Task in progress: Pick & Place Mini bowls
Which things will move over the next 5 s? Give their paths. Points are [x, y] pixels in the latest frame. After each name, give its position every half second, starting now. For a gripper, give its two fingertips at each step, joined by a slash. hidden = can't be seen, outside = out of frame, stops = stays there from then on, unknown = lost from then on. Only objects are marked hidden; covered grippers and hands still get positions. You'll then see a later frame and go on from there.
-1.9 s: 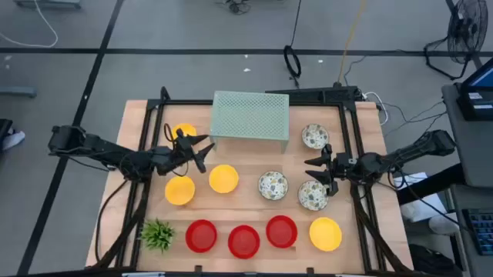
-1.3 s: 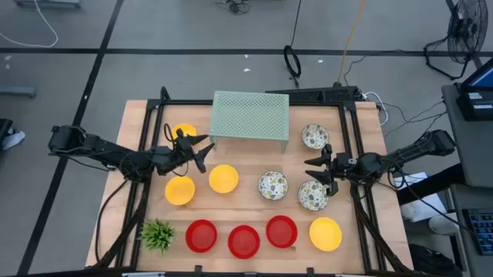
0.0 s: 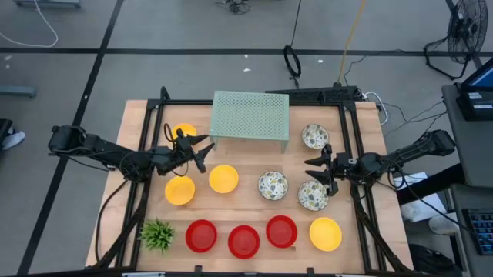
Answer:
robot's right gripper: [304, 173]/[304, 165] [304, 173]/[304, 165] [304, 173]/[304, 165] [304, 173]/[304, 165] [304, 173]/[304, 165] [305, 173]/[304, 165] [306, 171]/[306, 163] [306, 165]/[306, 157] [300, 151]/[304, 144] [297, 147]/[301, 140] [304, 152]/[308, 147]

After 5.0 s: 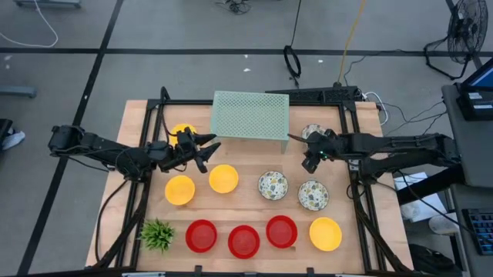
floral patterned bowl: [315, 136] [315, 136] [315, 136] [316, 133] [314, 119] [296, 108] [285, 105] [283, 107] [280, 108] [276, 109] [274, 109]
robot's left gripper: [217, 135]/[220, 143] [218, 138]/[221, 145] [219, 145]/[222, 154] [219, 147]/[221, 156] [219, 147]/[221, 155] [219, 147]/[221, 156] [219, 147]/[222, 156] [220, 150]/[222, 159] stops
robot's right gripper: [304, 152]/[308, 147] [306, 146]/[311, 142] [304, 145]/[309, 141] [309, 143]/[310, 142] [302, 122]/[302, 122] [277, 113]/[277, 112] [272, 118]/[272, 118] [273, 120]/[273, 120] [271, 121]/[272, 121] [268, 121]/[270, 118] [269, 119]/[272, 113]

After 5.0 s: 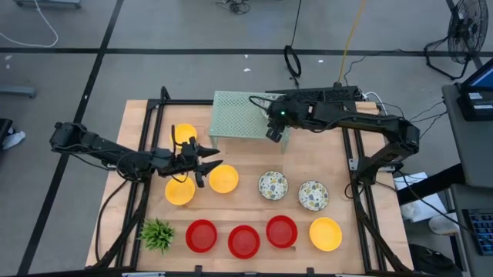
floral patterned bowl: [313, 195] [313, 195] [313, 195] [313, 195] [313, 195] [314, 195] [317, 190] [321, 185] [324, 183] [325, 180] [310, 164]
robot's right gripper: [269, 119]/[272, 113] [276, 159]/[279, 152] [289, 202]/[292, 197] [293, 210]/[296, 204] [310, 199]/[314, 193] [300, 207]/[303, 202] [301, 206]/[304, 200] [312, 193]/[314, 188] [321, 194]/[324, 189] [320, 193]/[320, 192] [305, 180]/[305, 180]

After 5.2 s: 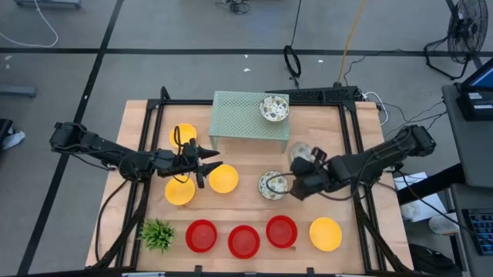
floral patterned bowl: [303, 157] [285, 115] [282, 110] [280, 107] [278, 104] [277, 104] [276, 104] [276, 104] [278, 102] [276, 105] [276, 106]
robot's right gripper: [296, 167]/[296, 167] [277, 129]/[277, 129] [275, 110]/[275, 110] [273, 114]/[273, 114] [272, 114]/[273, 114] [270, 114]/[271, 113] [269, 115]/[269, 114] [269, 115]/[269, 114] [271, 110]/[272, 110] [269, 113]/[269, 112] [267, 113]/[269, 110]

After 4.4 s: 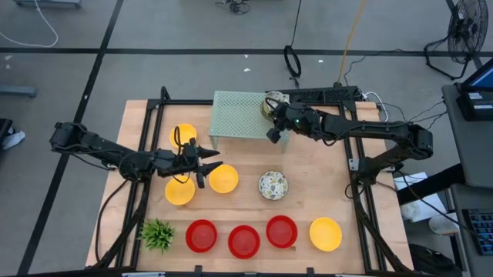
yellow bowl: [183, 135] [183, 135] [183, 135] [183, 135] [183, 135] [183, 135] [183, 135] [182, 135] [178, 129] hidden [226, 109]
robot's left gripper: [220, 153]/[223, 162] [220, 153]/[223, 162] [219, 146]/[222, 156] [221, 142]/[225, 152] [190, 145]/[197, 153] [181, 138]/[188, 143] [186, 139]/[193, 144] [187, 141]/[192, 145] [184, 143]/[184, 143] [195, 117]/[195, 117] [230, 121]/[230, 122]
robot's right gripper: [269, 113]/[269, 113] [267, 114]/[270, 111] [268, 115]/[271, 111] [267, 146]/[267, 142] [271, 178]/[269, 173] [276, 193]/[274, 188] [278, 189]/[276, 183] stops

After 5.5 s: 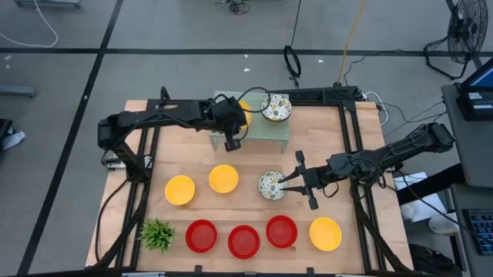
yellow bowl: [238, 114] [240, 115] [241, 117] [241, 117] [242, 117] [245, 120] [250, 122] stops
robot's left gripper: [240, 127]/[240, 128] [240, 126]/[240, 127] [240, 125]/[240, 129] [228, 108]/[230, 112] [219, 105]/[222, 108] [229, 111]/[231, 115] [229, 112]/[231, 116] [223, 139]/[224, 142] [220, 182]/[220, 187] [222, 196]/[220, 201] [220, 193]/[219, 197]

